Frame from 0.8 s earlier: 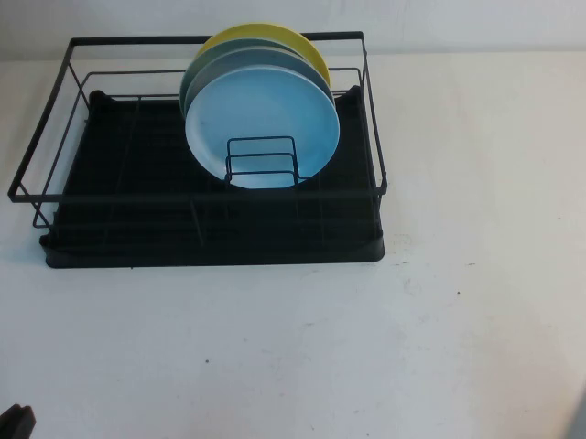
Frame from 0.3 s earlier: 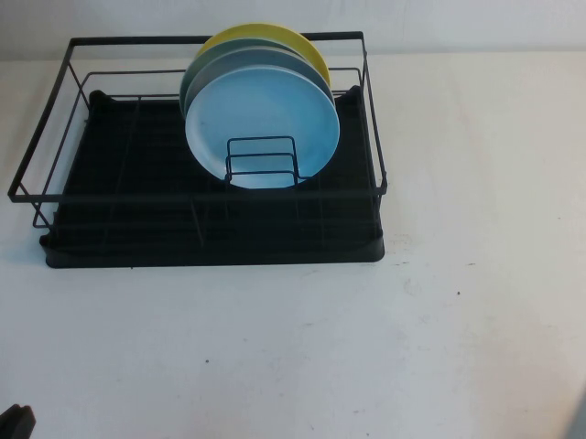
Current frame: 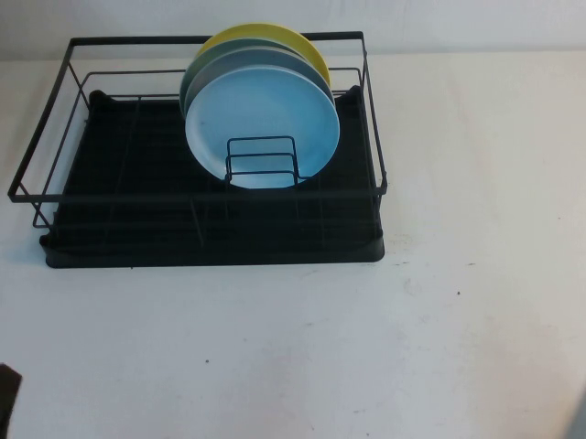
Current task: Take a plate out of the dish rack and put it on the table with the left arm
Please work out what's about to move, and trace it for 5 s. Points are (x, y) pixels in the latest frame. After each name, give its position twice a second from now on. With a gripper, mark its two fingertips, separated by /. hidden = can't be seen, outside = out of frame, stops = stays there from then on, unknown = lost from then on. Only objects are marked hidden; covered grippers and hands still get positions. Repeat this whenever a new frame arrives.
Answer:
light blue plate: (262, 127) (262, 127) (262, 127) (262, 127) (262, 127) (262, 127) (262, 127) (263, 129) (264, 96) (243, 84) (237, 173)
robot's left gripper: (11, 389)/(11, 389) outside outside outside (180, 22)/(180, 22) (235, 45)/(249, 69) (260, 62)/(274, 94) (264, 69)/(276, 97) (261, 51)/(265, 59) outside (184, 81)/(190, 81)

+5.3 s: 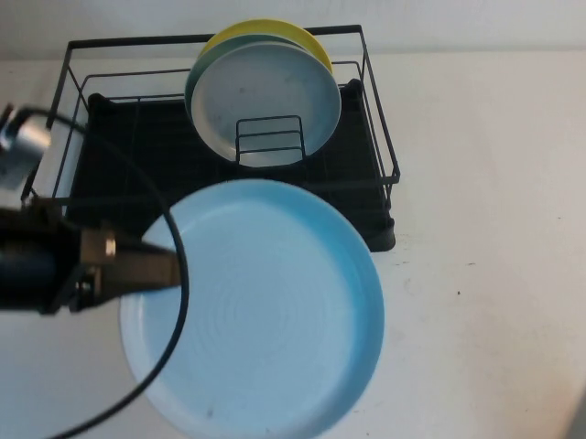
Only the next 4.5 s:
light blue plate: (252, 313) (241, 341) (229, 368) (223, 385) stops
robot's left gripper: (178, 263)/(183, 262) (159, 377)/(164, 376) (161, 388)/(166, 385) (145, 385)/(174, 370) (96, 333)/(128, 331) (45, 343)/(46, 343) (13, 374)/(13, 374) outside outside (24, 426)/(24, 426)

